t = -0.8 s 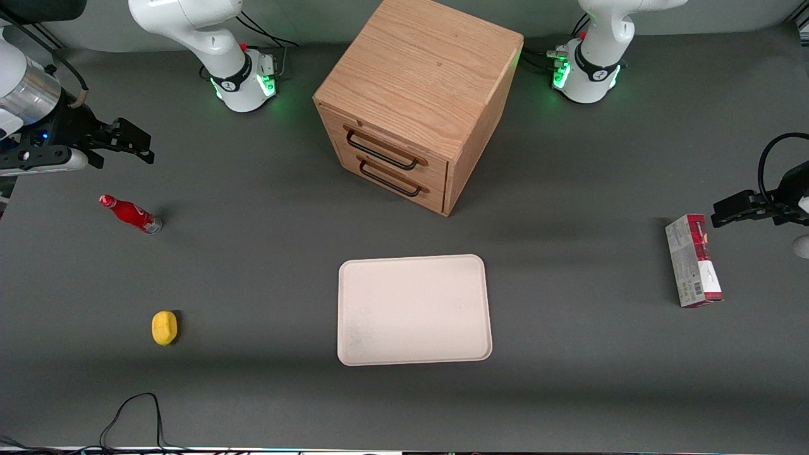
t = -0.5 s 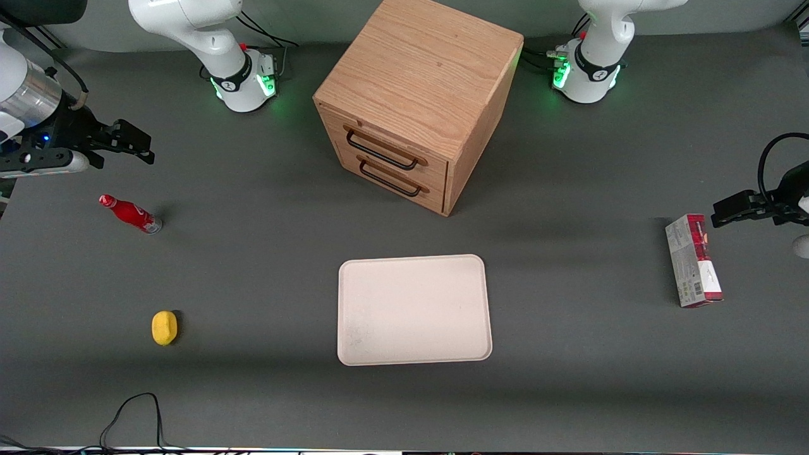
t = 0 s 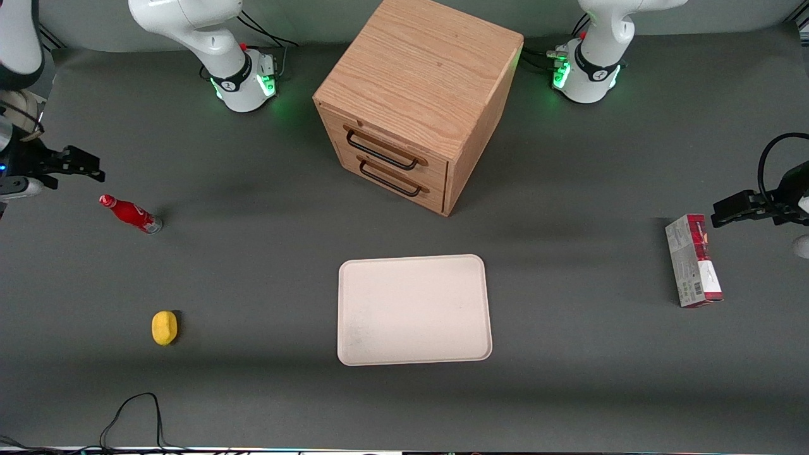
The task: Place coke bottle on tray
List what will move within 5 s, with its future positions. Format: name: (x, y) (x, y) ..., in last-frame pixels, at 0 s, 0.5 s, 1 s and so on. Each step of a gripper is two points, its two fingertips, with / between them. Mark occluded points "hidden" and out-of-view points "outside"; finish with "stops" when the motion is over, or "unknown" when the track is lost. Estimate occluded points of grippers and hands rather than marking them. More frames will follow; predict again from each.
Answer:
red coke bottle: (133, 215) (133, 215) (133, 215) (133, 215) (133, 215) (133, 215) (134, 214) (124, 215) (147, 216) (233, 240) (323, 274)
gripper: (59, 185)/(102, 179) (66, 193)/(103, 186) (70, 196)/(107, 189) (86, 204)/(121, 197) (86, 205)/(122, 198) (94, 205)/(121, 200) (106, 205)/(117, 202) (91, 204)/(104, 200) (107, 197)/(124, 193) (222, 225)/(238, 224) (311, 263)/(326, 261)

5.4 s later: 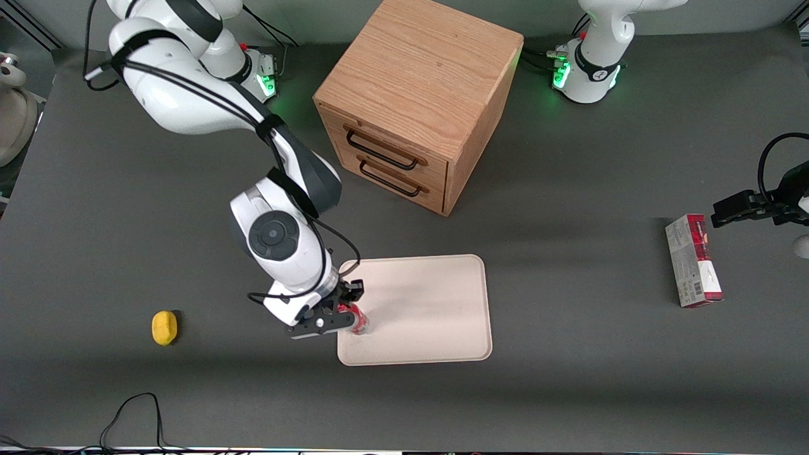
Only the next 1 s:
gripper: (334, 306)/(348, 303) (336, 312)/(358, 308) (323, 311)/(365, 303)

